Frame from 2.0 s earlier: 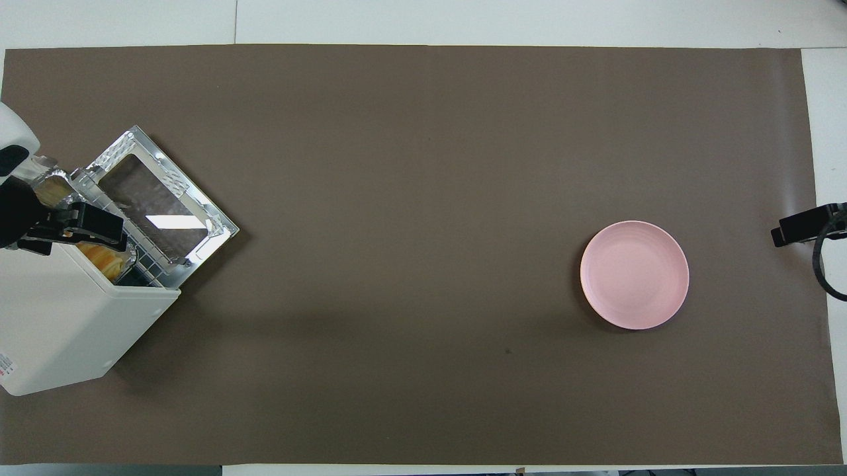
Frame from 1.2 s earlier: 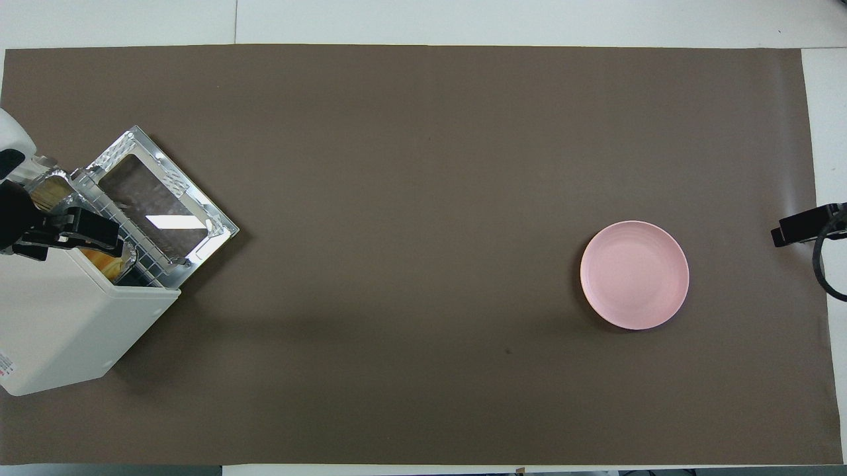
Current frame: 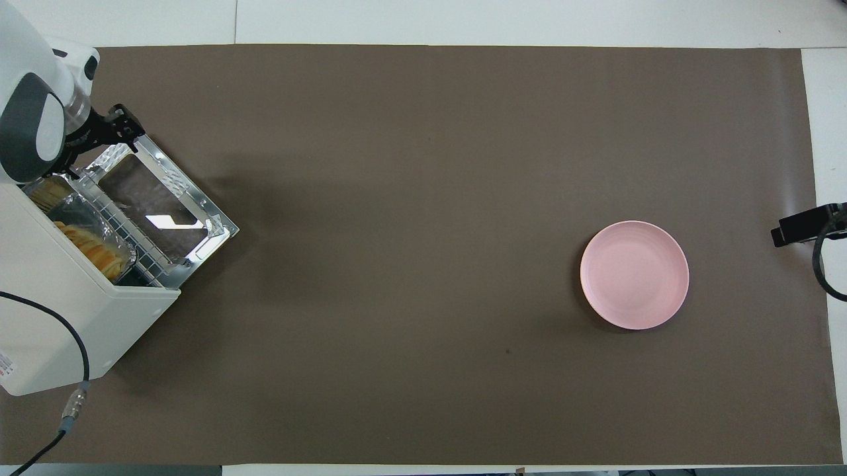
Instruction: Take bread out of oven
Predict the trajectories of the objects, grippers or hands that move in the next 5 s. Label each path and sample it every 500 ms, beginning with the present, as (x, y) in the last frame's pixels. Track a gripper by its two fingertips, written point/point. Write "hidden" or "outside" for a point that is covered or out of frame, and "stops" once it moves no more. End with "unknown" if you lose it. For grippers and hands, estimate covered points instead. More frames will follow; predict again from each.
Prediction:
aluminium foil tray: (78, 231) (79, 231) (90, 229) (176, 204) (356, 217) (403, 228) (418, 235) stops
golden ridged bread roll: (87, 247) (88, 247) (98, 243) (181, 215) (354, 227) (397, 237) (412, 243) stops
robot's left gripper: (128, 148)/(74, 173) (141, 192)/(90, 218) (141, 206)/(116, 219) (207, 178)/(206, 178) (392, 218)/(391, 218) (450, 233)/(449, 234) (454, 222)/(423, 228) (232, 154)/(170, 179) (72, 243)/outside (108, 258)/(35, 267) (118, 257)/(46, 265)
robot's right gripper: outside/(779, 237) outside/(779, 237) outside/(779, 237) outside/(779, 237) outside/(779, 237) outside/(777, 243) outside/(776, 252) (774, 233)/(701, 240) (587, 229)/(524, 229) (491, 218)/(441, 217) (479, 224)/(435, 224)

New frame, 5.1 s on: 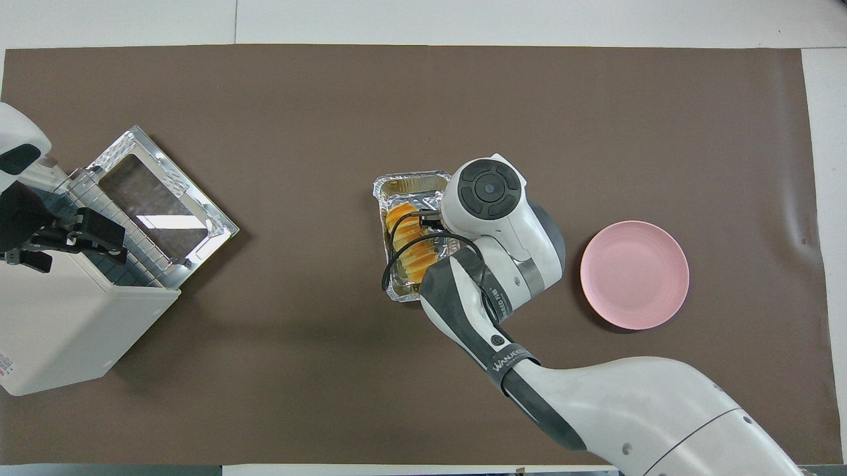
aluminium foil tray: (418, 235) (420, 234) (450, 195) (529, 162) (588, 145) (600, 139) stops
golden ridged bread roll: (412, 243) (414, 242) (443, 205) (521, 172) (578, 156) (589, 151) (589, 151) (589, 151) (591, 151) (595, 150) (608, 154)
robot's right gripper: (477, 223)/(438, 223) (456, 220)/(453, 220) (466, 191)/(465, 191) (577, 141)/(577, 141) (619, 129)/(618, 129) (626, 123)/(625, 124) (644, 121)/(608, 129) (623, 112)/(576, 124) (618, 119)/(572, 128) (596, 126)/(579, 128) (598, 127)/(594, 127)

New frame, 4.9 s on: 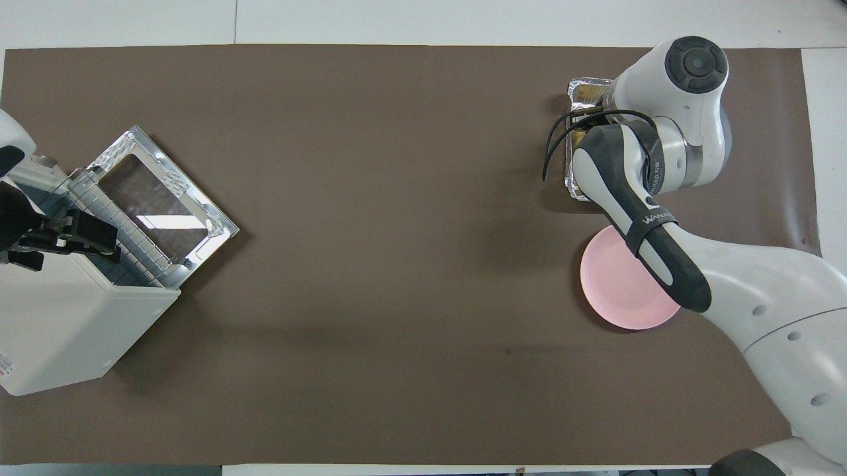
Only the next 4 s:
golden ridged bread roll: (598, 149) (633, 168) (670, 233) (645, 264) (629, 265) stops
robot's right gripper: (593, 127)/(588, 127) (625, 128)/(621, 128) (669, 206)/(665, 206) (641, 244)/(637, 244) (628, 241)/(621, 242) (660, 238)/(615, 243) (763, 205)/(699, 216) (820, 230)/(749, 246) (835, 228)/(762, 242)

